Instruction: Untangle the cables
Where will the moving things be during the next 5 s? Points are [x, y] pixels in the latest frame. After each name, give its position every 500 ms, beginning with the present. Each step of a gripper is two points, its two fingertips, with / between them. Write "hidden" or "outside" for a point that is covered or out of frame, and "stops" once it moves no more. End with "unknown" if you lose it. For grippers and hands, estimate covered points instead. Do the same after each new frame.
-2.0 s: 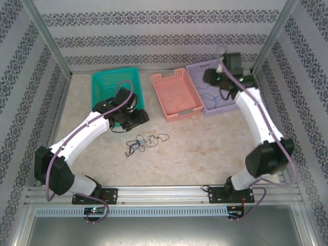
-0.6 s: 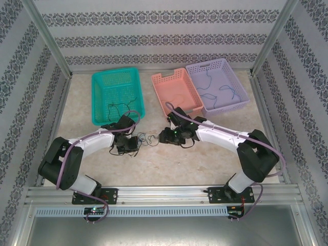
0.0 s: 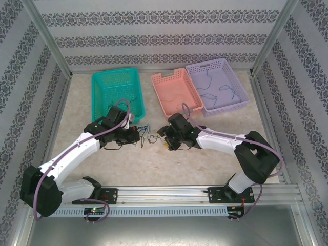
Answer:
black cable: [151, 137] [149, 134] [146, 132] [140, 130] [142, 127] [146, 127] [163, 127] [185, 126] [187, 123] [189, 118] [190, 112]
black cable: [139, 135] [139, 131] [138, 126] [140, 120] [141, 120] [141, 121] [147, 126] [158, 131] [161, 135] [169, 138] [177, 141]
blue cable: [143, 130] [142, 126] [142, 122] [142, 116] [145, 115] [146, 117] [154, 123] [169, 128] [171, 130] [176, 132] [181, 133]
robot's left gripper: [139, 138]/[139, 138] [140, 133]/[140, 133] [137, 129]/[137, 129] [139, 125]/[139, 125] [141, 126]/[141, 126] [141, 126]/[142, 126] [138, 128]/[138, 128] [148, 134]/[148, 134] [142, 144]/[145, 144] [150, 146]/[158, 146] [159, 139]/[168, 138]
robot's right gripper: [159, 135]/[164, 144] [147, 138]/[150, 147] [148, 133]/[149, 139] [150, 127]/[151, 137] [145, 117]/[144, 126] [141, 117]/[141, 119] [180, 115]/[180, 115] [206, 119]/[206, 120] [203, 117]/[203, 117] [205, 121]/[206, 122] [200, 89]/[200, 89]

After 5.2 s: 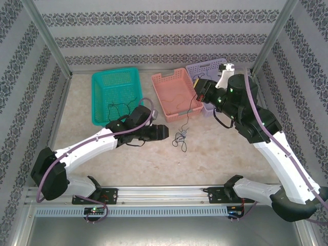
black cable: [190, 110] [196, 95] [189, 98] [178, 112] [189, 130] [198, 138] [209, 133] [221, 122] [198, 115] [179, 112] [177, 118]
black cable: [180, 142] [188, 134] [185, 135] [172, 139] [172, 142] [170, 145] [163, 147] [147, 151] stops
blue cable: [182, 134] [189, 126] [185, 129] [167, 137] [167, 140] [165, 143] [158, 144] [141, 148] stops
robot's left gripper: [158, 135]/[168, 134] [155, 134]/[165, 132] [164, 123]/[173, 122] [163, 127]/[172, 126] [166, 136]/[177, 136] [166, 144]/[173, 143] [158, 146]/[158, 145] [139, 147]/[146, 147] [143, 123]/[153, 120] [156, 115]/[161, 112] [158, 120]/[162, 115]
robot's right gripper: [197, 82]/[197, 82] [199, 66]/[199, 66] [192, 58]/[192, 58] [188, 92]/[188, 92] [206, 115]/[206, 115] [216, 127]/[216, 127] [233, 118]/[233, 119] [224, 109]/[225, 109] [191, 106]/[191, 106] [180, 103]/[181, 103] [178, 111]/[178, 111]

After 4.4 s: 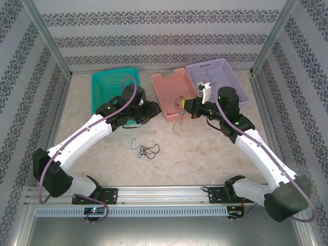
black cable: [179, 110] [177, 117] [175, 122] [175, 124] [174, 123] [176, 120] [179, 119] [182, 118] [185, 114] [158, 116] [163, 118]
robot's left gripper: [155, 115]/[160, 111] [156, 121]/[161, 116] [164, 116]/[169, 113] [166, 118]/[171, 117] [168, 118]/[170, 117] [163, 119]/[164, 119] [163, 122]/[163, 122] [156, 106]/[156, 106] [155, 87]/[155, 87] [159, 89]/[159, 88] [165, 93]/[165, 93]
robot's right gripper: [182, 102]/[182, 101] [178, 111]/[178, 111] [176, 113]/[176, 113] [174, 113]/[174, 113] [174, 113]/[174, 113] [181, 109]/[182, 109] [190, 112]/[190, 112] [207, 116]/[207, 116] [199, 125]/[202, 125] [187, 99]/[193, 102] [171, 84]/[175, 90]

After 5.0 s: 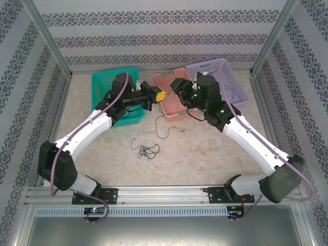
black cable: [163, 118] [164, 117] [165, 115] [166, 114] [164, 112] [163, 111] [163, 101] [147, 81] [119, 67] [115, 78] [127, 95]
robot's left gripper: [165, 93]/[165, 93] [166, 94]/[166, 94] [167, 95]/[167, 94] [155, 85]/[162, 81] [168, 91]/[175, 94] [170, 86]/[177, 90] [171, 67]/[172, 67] [141, 14]/[141, 14] outside outside [117, 68]/[118, 68]
robot's right gripper: [171, 84]/[175, 90] [173, 86]/[176, 93] [175, 84]/[176, 84] [173, 75]/[173, 75] [169, 73]/[169, 73] [167, 73]/[167, 73] [176, 64]/[181, 68] [195, 83]/[202, 88] [187, 91]/[193, 94] [182, 94]/[189, 97] [180, 97]/[187, 100]

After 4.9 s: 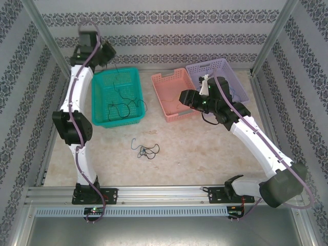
black cable: [127, 94] [127, 98] [128, 102] [128, 105] [128, 105] [128, 105] [128, 105] [128, 105] [128, 105] [127, 106] [126, 107]
robot's left gripper: [113, 52]/[113, 52] [110, 82]/[121, 75] [140, 101]/[150, 97] [150, 111]/[159, 106] [126, 98]/[137, 90] [119, 105]/[131, 99] [117, 107]/[129, 101] [119, 107]/[130, 101] [120, 107]/[130, 101] [118, 106]/[128, 100] [116, 107]/[127, 101]
robot's right gripper: [180, 97]/[187, 100] [179, 98]/[186, 101] [171, 108]/[179, 109] [193, 104]/[201, 107] [156, 109]/[162, 111] [148, 108]/[153, 110] [147, 107]/[150, 108] [145, 108]/[149, 109] [147, 108]/[148, 108] [136, 102]/[136, 102] [133, 108]/[137, 109]

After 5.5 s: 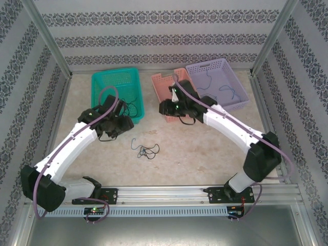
black cable: [149, 151] [149, 151] [149, 152] [159, 150] [172, 145] [178, 143] [179, 145] [180, 146] [180, 146] [176, 149] [173, 150]
blue cable: [139, 148] [139, 148] [139, 148] [147, 148] [159, 143] [164, 141] [166, 142] [166, 142] [167, 140] [163, 138] [162, 135]
robot's left gripper: [121, 131]/[130, 126] [125, 147]/[131, 145] [121, 143]/[126, 140] [121, 144]/[127, 141] [141, 138]/[149, 134] [154, 132]/[162, 131] [151, 136]/[160, 137] [154, 138]/[159, 139] [156, 134]/[156, 134] [148, 108]/[148, 108] [148, 115]/[148, 115]
robot's right gripper: [160, 110]/[165, 110] [154, 147]/[160, 146] [141, 149]/[147, 146] [148, 150]/[149, 149] [168, 141]/[168, 140] [172, 140]/[173, 140] [174, 141]/[174, 141] [174, 141]/[175, 141] [174, 141]/[175, 141] [168, 148]/[168, 147] [169, 152]/[174, 149]

